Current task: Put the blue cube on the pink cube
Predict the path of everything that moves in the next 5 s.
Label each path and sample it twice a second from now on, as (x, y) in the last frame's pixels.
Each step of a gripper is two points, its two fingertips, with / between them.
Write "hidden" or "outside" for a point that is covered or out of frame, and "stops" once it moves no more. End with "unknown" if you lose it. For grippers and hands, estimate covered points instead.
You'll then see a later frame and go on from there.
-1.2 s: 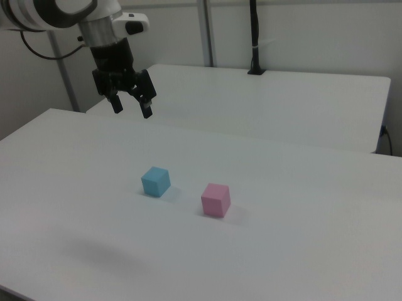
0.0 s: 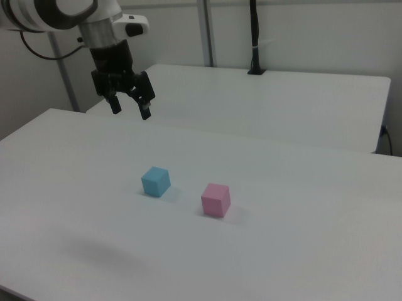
blue cube: (156, 182) (156, 182) (156, 182) (156, 182) (156, 182) (156, 182) (156, 181) (158, 175) (160, 169) (165, 162) (180, 159)
gripper: (146, 117)/(119, 112) (146, 117)/(119, 113) (146, 117)/(118, 113) (148, 121)/(118, 118) (156, 141)/(124, 139) (153, 158)/(128, 152) (161, 171)/(140, 165) (162, 180)/(142, 175) (160, 188)/(145, 185) (170, 167)/(156, 166) (192, 163)/(175, 163)

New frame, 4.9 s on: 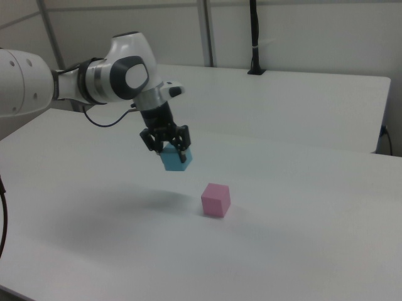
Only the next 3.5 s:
blue cube: (176, 156) (191, 168) (206, 180) (210, 181) (213, 182) stops
gripper: (183, 161)/(167, 162) (209, 174)/(192, 173) (213, 186)/(196, 184) (222, 190)/(203, 187) (225, 187)/(198, 183) (192, 153)/(165, 147) (141, 126)/(112, 117) (159, 116)/(131, 109)

